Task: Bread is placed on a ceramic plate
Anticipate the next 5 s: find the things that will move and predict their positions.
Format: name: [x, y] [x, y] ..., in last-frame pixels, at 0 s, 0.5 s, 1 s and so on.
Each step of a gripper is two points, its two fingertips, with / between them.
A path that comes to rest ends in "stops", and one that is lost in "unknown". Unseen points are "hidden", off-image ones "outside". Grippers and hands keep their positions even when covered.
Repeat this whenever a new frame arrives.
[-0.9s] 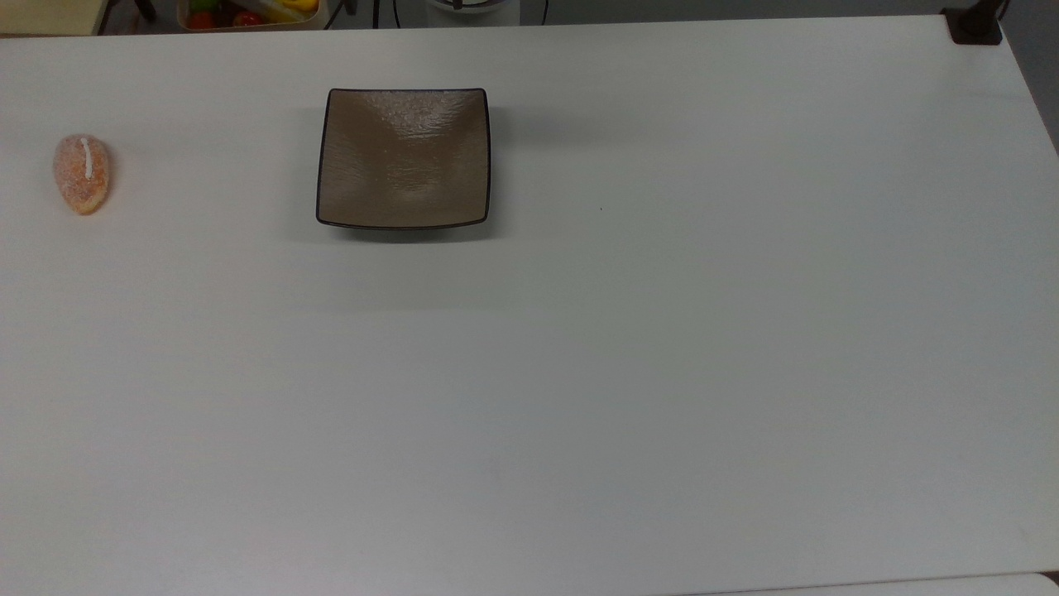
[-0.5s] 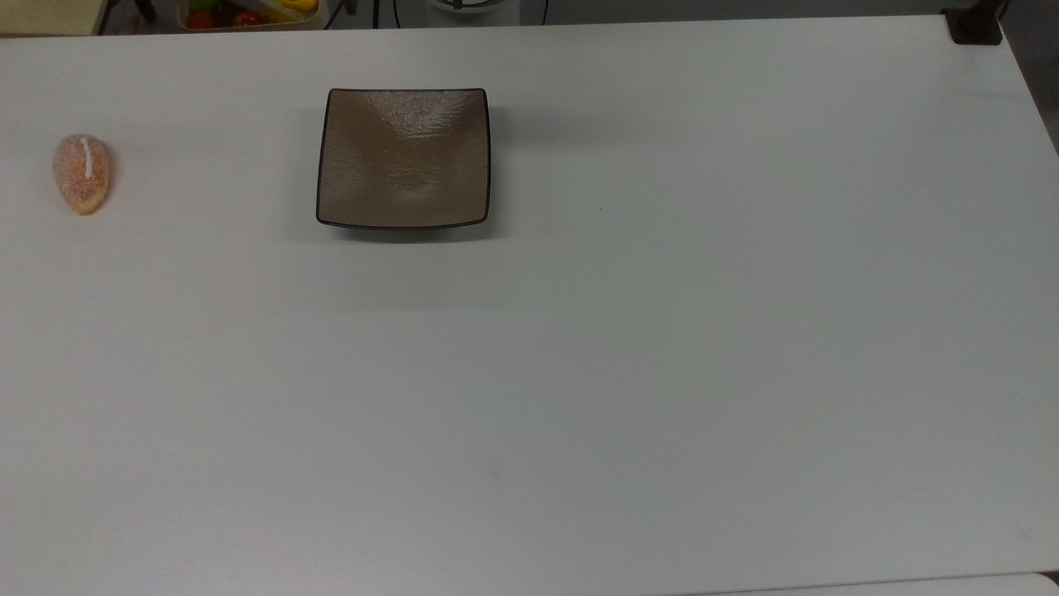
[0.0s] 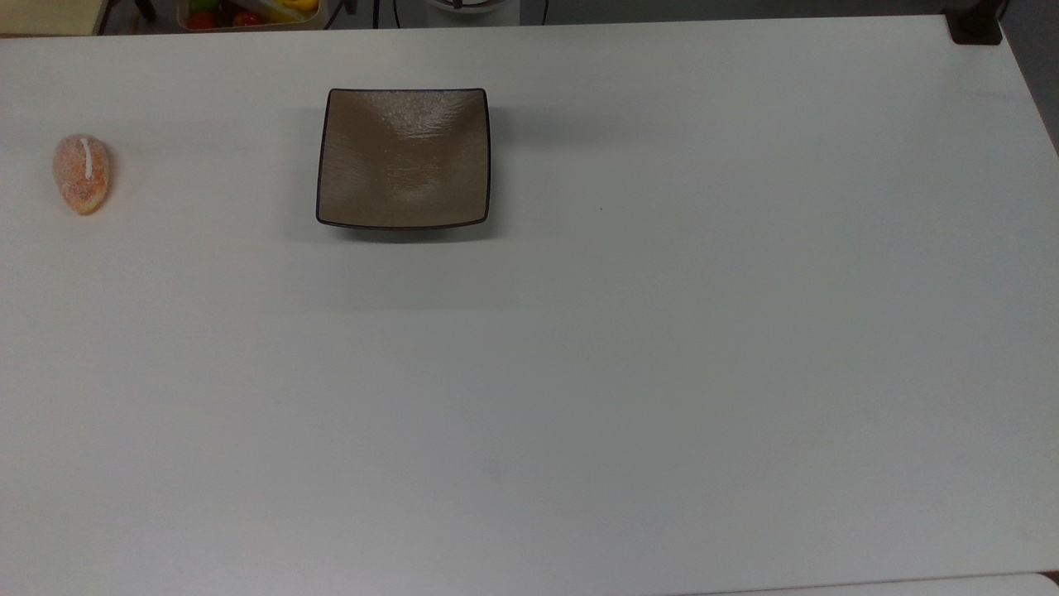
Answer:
oval bread roll: [83, 174] [83, 174] [83, 174] [83, 174] [83, 174] [83, 174] [83, 174] [86, 174] [87, 174] [92, 158] [141, 80]
gripper: [355, 12]/[452, 6] [333, 8]/outside outside outside outside/[81, 1] [9, 107]/[92, 103] [40, 155]/[115, 151] [52, 170]/[125, 166] [69, 170]/[111, 168] [78, 162]/[95, 161] [122, 75]/[142, 72]

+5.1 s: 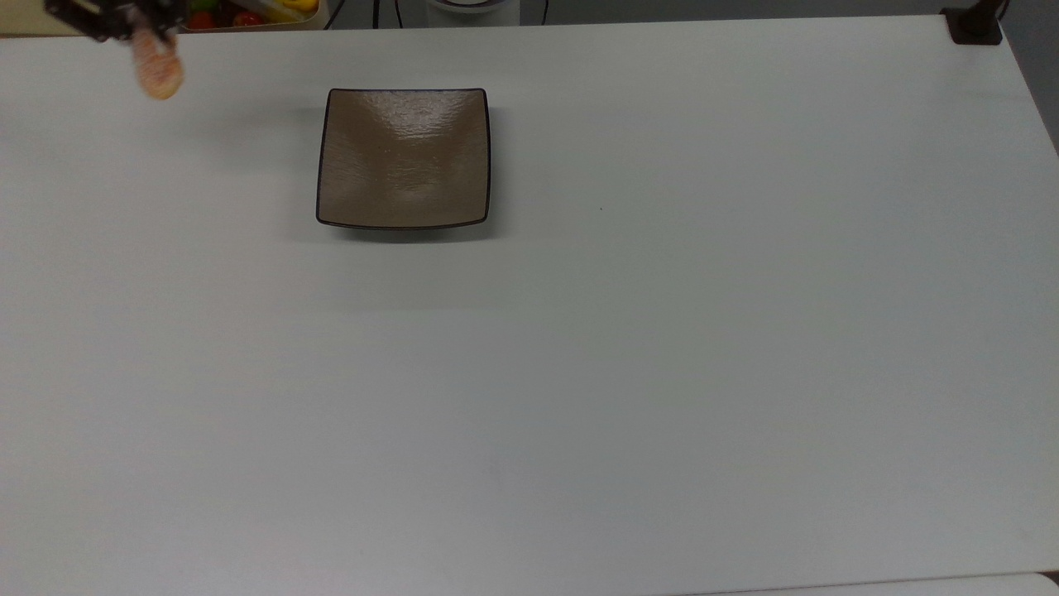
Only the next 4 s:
oval bread roll: [156, 58] [280, 34] [397, 72] [411, 129] [407, 160] stops
gripper: [150, 58]/[170, 53] [267, 32]/[288, 26] [388, 64]/[409, 58] [400, 132]/[421, 128] [393, 159]/[420, 154] [363, 137]/[433, 123] [379, 33]/[465, 20] outside outside

